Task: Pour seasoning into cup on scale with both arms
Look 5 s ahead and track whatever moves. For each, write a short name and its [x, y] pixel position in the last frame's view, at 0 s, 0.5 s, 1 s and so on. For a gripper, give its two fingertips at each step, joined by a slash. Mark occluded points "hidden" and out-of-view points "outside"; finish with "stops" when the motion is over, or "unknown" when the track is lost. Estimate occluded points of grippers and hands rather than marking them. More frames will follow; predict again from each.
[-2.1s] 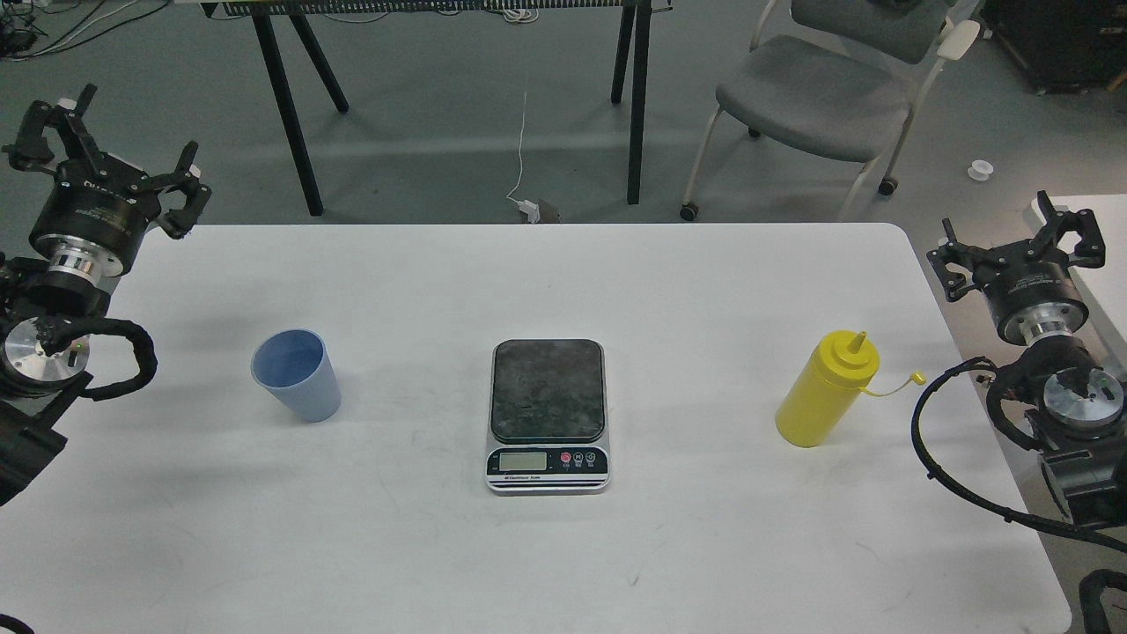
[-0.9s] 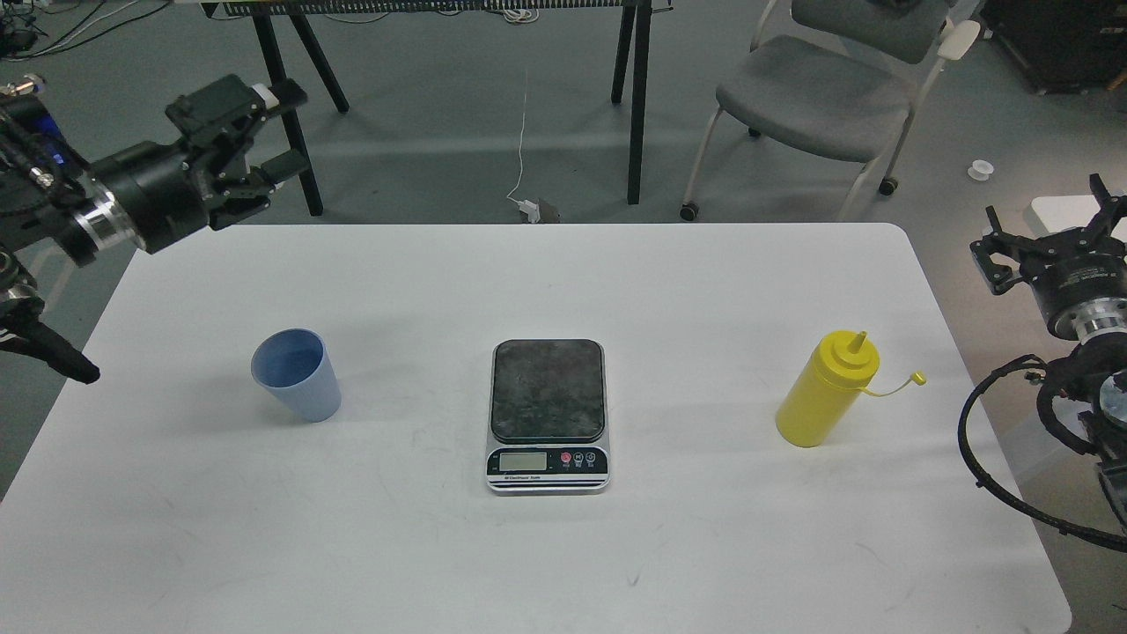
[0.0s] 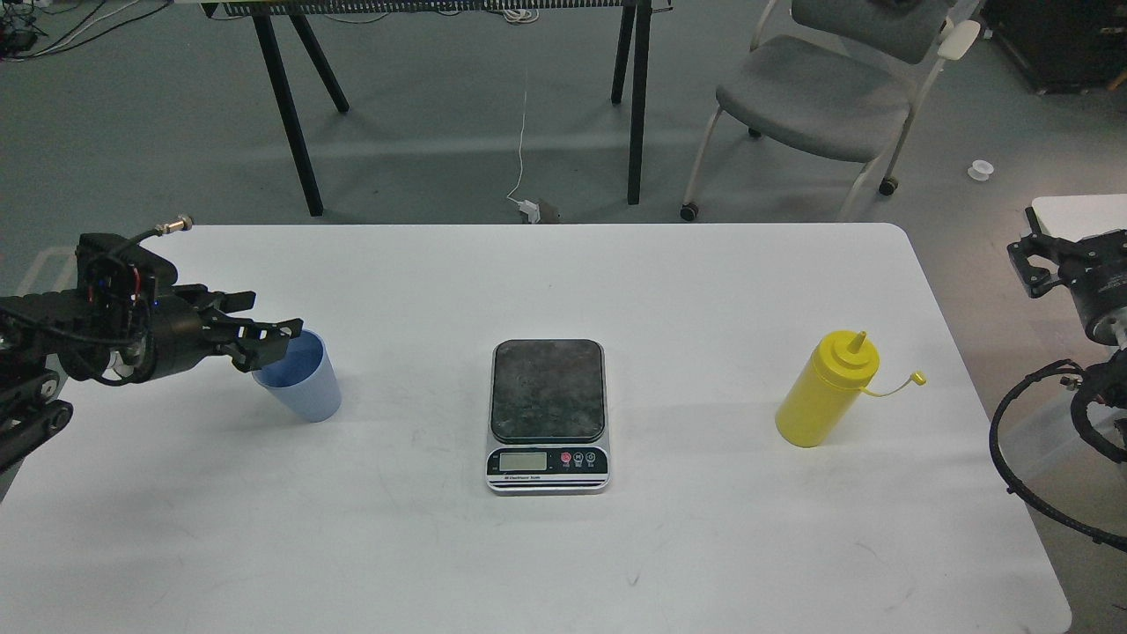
blue plastic cup: [298, 373] [299, 372] [340, 357] [488, 331] [537, 346] [547, 352] stops
robot's left gripper: [299, 333]/[258, 308] [286, 355]/[281, 352] [292, 340]/[292, 340] [489, 297]/[489, 297] [537, 322]/[534, 319] [535, 327]/[529, 322] [546, 334]/[525, 314] [580, 208]/[531, 217] outside/[425, 45] outside/[367, 51] outside/[363, 52]
robot's right gripper: outside/[1036, 208] outside/[1026, 207] outside/[1027, 221] outside/[1072, 228] outside/[1084, 227] outside/[1095, 224] outside/[1094, 225] outside/[1069, 264] [1038, 325]/[951, 359] [894, 411]/[819, 433] [877, 385]/[802, 403]

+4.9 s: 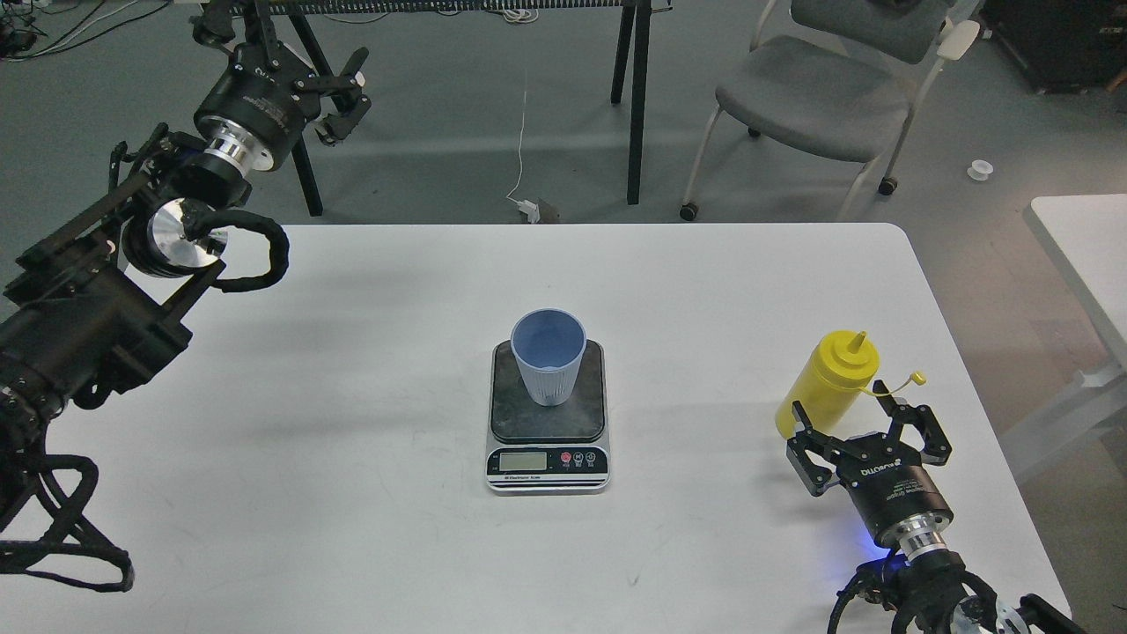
yellow squeeze bottle: [826, 389] [848, 378] [858, 368] [791, 257] [656, 164] [584, 173] [536, 219] [547, 227] [667, 137] [774, 179] [816, 276]
robot's left gripper: outside/[368, 53] outside/[341, 63] outside/[328, 58] outside/[340, 52] [241, 5]/[317, 73] [237, 8]/[315, 75] [220, 7]/[300, 74] stops
robot's right gripper: [879, 388]/[804, 406] [883, 350]/[811, 365] [866, 340]/[834, 347] [836, 164]/[800, 186] [624, 134]/[621, 159] [534, 168]/[550, 173] [490, 233]/[511, 222] [502, 244]/[522, 230] [573, 144]/[591, 145] [784, 124]/[771, 150] [824, 233]/[794, 246]

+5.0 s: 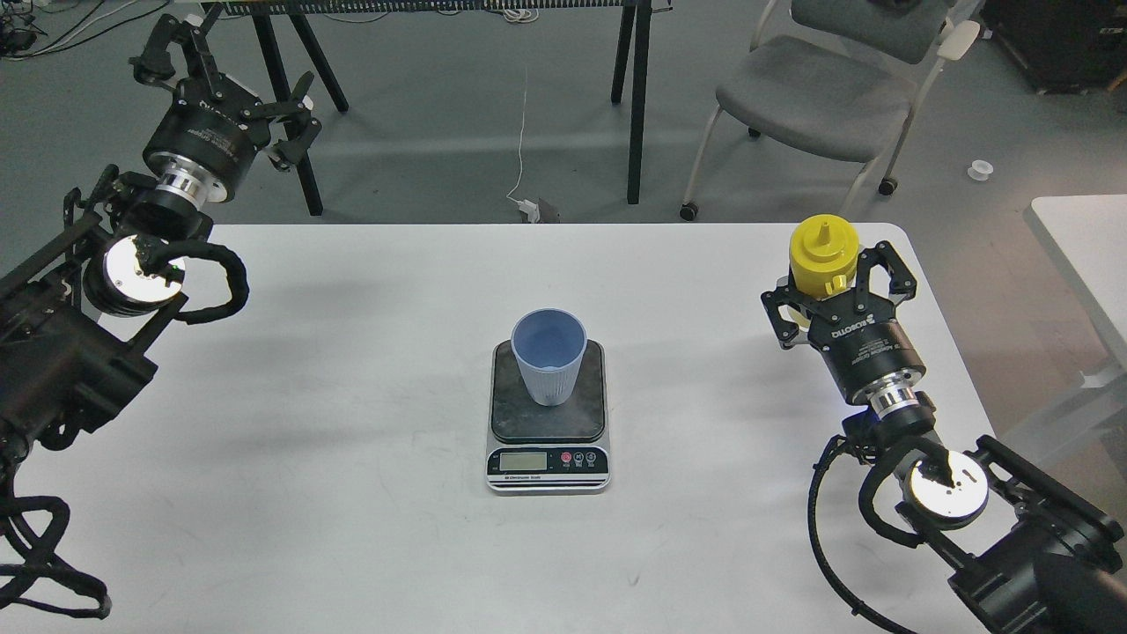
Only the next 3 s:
yellow squeeze bottle: [817, 273] [792, 340] [792, 350] [802, 380] [822, 393] stops
robot's left gripper: [227, 11]/[308, 75] [220, 37]/[299, 99] [223, 38]/[302, 100] [227, 38]/[305, 100] [228, 33]/[307, 95] [222, 25]/[303, 89] [193, 15]/[278, 78]
robot's right gripper: [827, 229]/[797, 243] [797, 307]/[767, 315] [807, 315]/[764, 328] [829, 338]/[759, 358] [862, 393]/[789, 412] [925, 396]/[847, 423] outside/[1043, 314]

